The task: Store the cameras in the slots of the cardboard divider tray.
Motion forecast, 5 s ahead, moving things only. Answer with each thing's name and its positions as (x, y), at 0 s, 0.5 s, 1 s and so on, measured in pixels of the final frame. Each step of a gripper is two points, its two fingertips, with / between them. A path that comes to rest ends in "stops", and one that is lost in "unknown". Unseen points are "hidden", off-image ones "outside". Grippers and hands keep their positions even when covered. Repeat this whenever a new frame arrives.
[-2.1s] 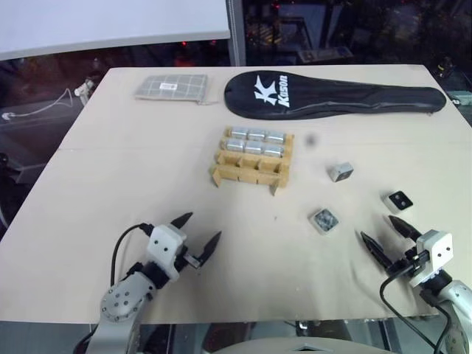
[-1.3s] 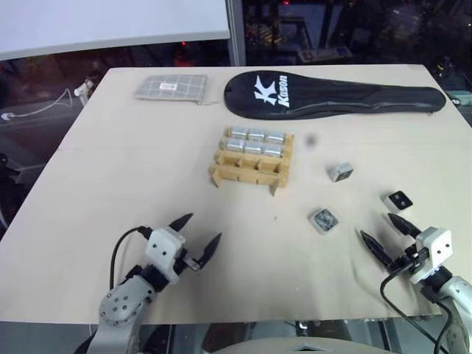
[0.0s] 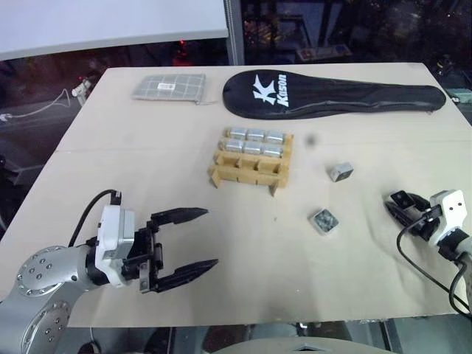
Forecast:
silver camera with black face: (400, 201) (366, 190) (300, 186) (252, 187) (242, 187) (241, 188) (235, 185) (211, 162) (202, 150) (221, 154) (230, 153)
left gripper: (209, 211)/(218, 260) (210, 195)/(223, 241) (216, 171)/(234, 206) (224, 163)/(241, 188) (229, 177)/(240, 190) (230, 178)/(241, 190) (225, 174)/(236, 184) (202, 152)/(211, 163) (195, 141)/(204, 152) (215, 145)/(223, 156) (227, 144)/(234, 156)
right gripper: (385, 202)/(405, 193) (352, 195)/(367, 178) (291, 196)/(295, 171) (247, 200)/(243, 170) (239, 202)/(233, 171) (238, 203)/(231, 171) (246, 208)/(240, 176) (285, 228)/(292, 190) (322, 265)/(322, 223) (319, 259)/(321, 219) (314, 255)/(320, 217)

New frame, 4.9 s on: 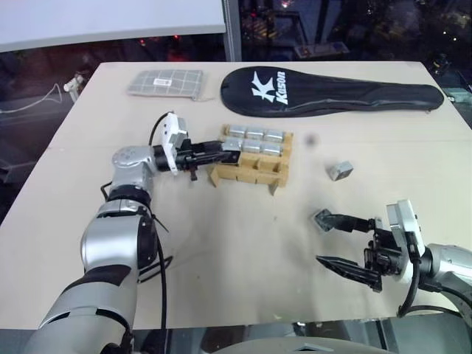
silver camera with black face: (230, 153) (231, 154) (230, 156) (226, 157) (222, 158) (221, 160) (220, 160) (225, 159) (226, 159) (224, 159) (221, 160)
silver camera with mottled grey face: (323, 221) (322, 220) (322, 219) (320, 218) (319, 217) (319, 217) (317, 216) (321, 216) (322, 214) (319, 209) (299, 199)
silver camera with dark grey face: (341, 171) (340, 171) (339, 170) (336, 168) (333, 167) (333, 167) (332, 167) (336, 168) (336, 168) (334, 168) (332, 168)
left gripper: (225, 143)/(232, 155) (231, 145)/(239, 160) (232, 147)/(238, 161) (229, 148)/(233, 163) (226, 149)/(228, 164) (235, 118)/(233, 142) (194, 173)/(198, 198) (175, 207)/(188, 233) (171, 216)/(192, 245) (185, 222)/(198, 253) (204, 209)/(212, 237)
right gripper: (316, 257)/(321, 218) (311, 250)/(318, 212) (315, 246)/(327, 208) (325, 243)/(342, 205) (333, 240)/(355, 202) (333, 239)/(355, 201) (322, 237)/(342, 204) (316, 232)/(333, 206) (315, 224)/(329, 206) (313, 219)/(327, 203) (297, 210)/(306, 190)

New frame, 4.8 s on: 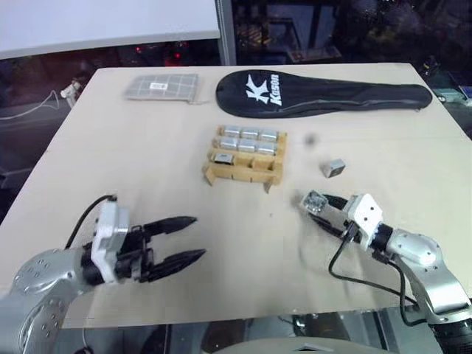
silver camera with black face: (223, 159) (216, 161) (214, 161) (210, 162) (209, 162) (209, 162) (211, 162) hidden hidden hidden hidden
silver camera with mottled grey face: (313, 202) (272, 193) (243, 200) (235, 202) (233, 199) (231, 198) (226, 180) (221, 158) (226, 154) (232, 154) (234, 154)
silver camera with dark grey face: (333, 168) (328, 167) (327, 166) (323, 165) (322, 164) (322, 164) (323, 164) (328, 166) stops
left gripper: (197, 219)/(206, 251) (218, 188)/(224, 210) (226, 183)/(228, 203) (229, 185)/(232, 205) (229, 188)/(232, 209) (229, 188)/(232, 201) (222, 171)/(225, 181) (217, 149)/(221, 160) (222, 145)/(226, 156) (228, 145)/(233, 156) (232, 145)/(235, 157)
right gripper: (308, 213)/(322, 195) (273, 205)/(274, 181) (249, 211)/(242, 189) (241, 212)/(233, 190) (239, 209)/(232, 187) (237, 209)/(230, 187) (257, 214)/(263, 177) (309, 235)/(319, 200) (350, 254)/(366, 216) (355, 262)/(372, 219) (349, 260)/(367, 218)

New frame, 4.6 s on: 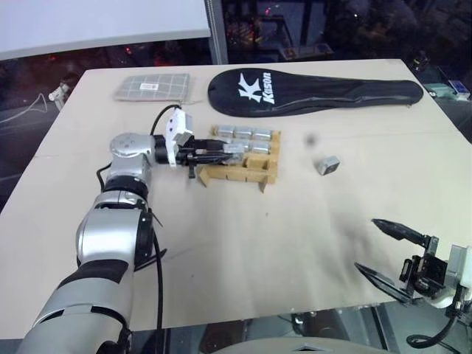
silver camera with black face: hidden hidden hidden (217, 160) (216, 160) (216, 160) (215, 160) (211, 161) (209, 160) (206, 161) (205, 161)
silver camera with mottled grey face: (233, 153) (235, 155) (236, 156) (237, 157) (236, 158) (236, 160) (235, 161) (231, 161) (229, 161) (226, 161) (225, 162)
silver camera with dark grey face: (328, 165) (328, 165) (328, 165) (328, 165) (326, 165) (327, 164) (325, 164) (321, 164) (320, 163) (317, 163) (316, 161)
left gripper: (229, 145)/(234, 156) (232, 145)/(235, 157) (235, 146)/(237, 159) (238, 146)/(238, 160) (238, 147)/(238, 161) (244, 141)/(238, 167) (245, 120)/(246, 149) (208, 161)/(220, 192) (173, 189)/(198, 216) (184, 227)/(203, 269) (183, 231)/(197, 275)
right gripper: (354, 263)/(372, 220) (348, 259)/(366, 218) (342, 256)/(361, 216) (337, 256)/(356, 217) (335, 255)/(355, 215) (335, 254)/(355, 215) (334, 242)/(353, 206) (326, 197)/(343, 169) (319, 170)/(316, 139) (325, 176)/(317, 147) (309, 169)/(314, 152)

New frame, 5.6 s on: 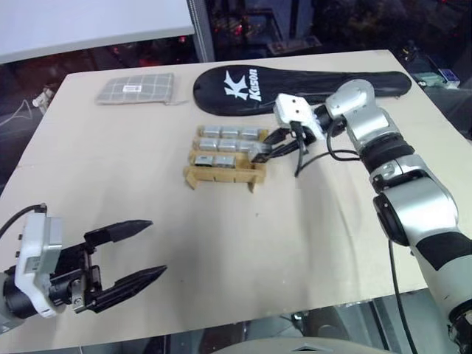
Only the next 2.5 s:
silver camera with dark grey face: (260, 153) (241, 150) (245, 156) (247, 160) (248, 162) (252, 162)
left gripper: (153, 223)/(167, 267) (135, 221)/(147, 262) (129, 222)/(141, 262) (127, 221)/(139, 261) (130, 227)/(148, 261) (143, 243)/(180, 257)
right gripper: (260, 159)/(262, 144) (240, 156)/(244, 142) (244, 161)/(248, 147) (247, 165)/(251, 146) (261, 173)/(267, 147) (313, 204)/(322, 182)

